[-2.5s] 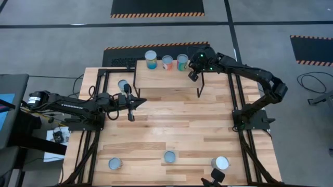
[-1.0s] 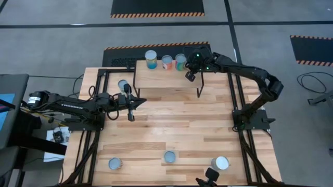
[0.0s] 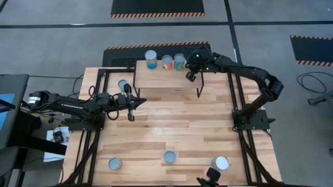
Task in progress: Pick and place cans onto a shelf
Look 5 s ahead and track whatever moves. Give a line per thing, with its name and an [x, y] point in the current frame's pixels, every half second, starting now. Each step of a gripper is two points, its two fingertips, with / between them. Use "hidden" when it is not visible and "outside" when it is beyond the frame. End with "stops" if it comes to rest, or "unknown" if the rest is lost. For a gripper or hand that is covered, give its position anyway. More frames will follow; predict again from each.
robot's left gripper: [147, 100]/[147, 100] [147, 100]/[147, 100] [147, 100]/[147, 100] [147, 106]/[147, 106] [147, 128]/[147, 128] [138, 146]/[138, 146] [128, 160]/[128, 164] [118, 169]/[120, 173] [116, 168]/[118, 172] [116, 161]/[119, 165] [116, 161]/[118, 163]
robot's right gripper: [188, 68]/[188, 67] [187, 68]/[189, 66] [192, 63]/[192, 63] [193, 82]/[193, 81] [194, 92]/[194, 92] stops

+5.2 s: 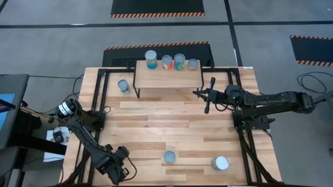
orange striped can: hidden hidden [167, 105] [170, 83] [167, 75] [167, 74] hidden hidden hidden hidden [166, 73]
robot's left gripper: [120, 163]/[120, 163] [146, 144]/[146, 145] [166, 106]/[166, 106] [170, 86]/[170, 86] [166, 78]/[166, 78] [168, 76]/[169, 77] [170, 74]/[171, 76] [165, 81]/[166, 81] [162, 81]/[162, 81] [164, 78]/[164, 78] [152, 80]/[152, 80]

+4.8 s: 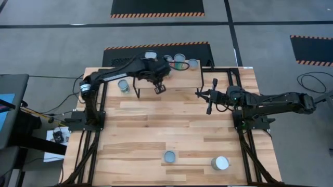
white and green can: [124, 87] [124, 87] [124, 87] [124, 87] [124, 87] [124, 87] [123, 79] [122, 71] [140, 80] [158, 93] hidden
robot's left gripper: [160, 79]/[160, 79] [132, 90]/[132, 90] [123, 91]/[123, 91] [123, 90]/[123, 92] [121, 87]/[122, 91] [121, 86]/[122, 90] [123, 87]/[124, 89] [120, 75]/[120, 75] [136, 74]/[136, 74] [164, 108]/[164, 108] [173, 111]/[173, 111]

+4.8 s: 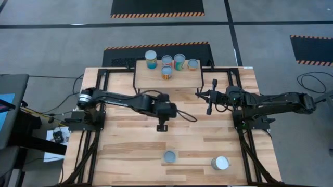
white and green can: hidden hidden hidden [175, 109] [175, 109] [175, 109] [175, 108] [175, 108] hidden hidden [180, 73]
robot's left gripper: [170, 114]/[170, 114] [176, 111]/[176, 111] [178, 108]/[178, 110] [173, 111]/[173, 113] [156, 110]/[156, 110] [142, 105]/[142, 105] stops
robot's right gripper: [195, 94]/[195, 94] [195, 94]/[195, 94] [195, 94]/[195, 94] [196, 95]/[196, 95] [189, 106]/[189, 105] [180, 112]/[180, 107] [178, 114]/[177, 108] [177, 110]/[177, 110] [176, 93]/[176, 93] [178, 78]/[178, 77] [178, 75]/[178, 75]

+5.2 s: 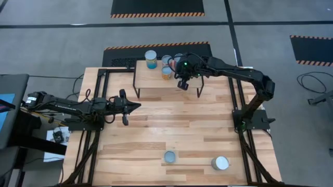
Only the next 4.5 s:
robot's right gripper: [178, 75]/[179, 74] [178, 75]/[178, 73] [178, 75]/[178, 73] [177, 75]/[178, 73] [176, 74]/[178, 69] [184, 81]/[184, 81] [182, 81]/[182, 80] [182, 81]/[182, 81] [178, 101]/[178, 101] [180, 132]/[180, 131]

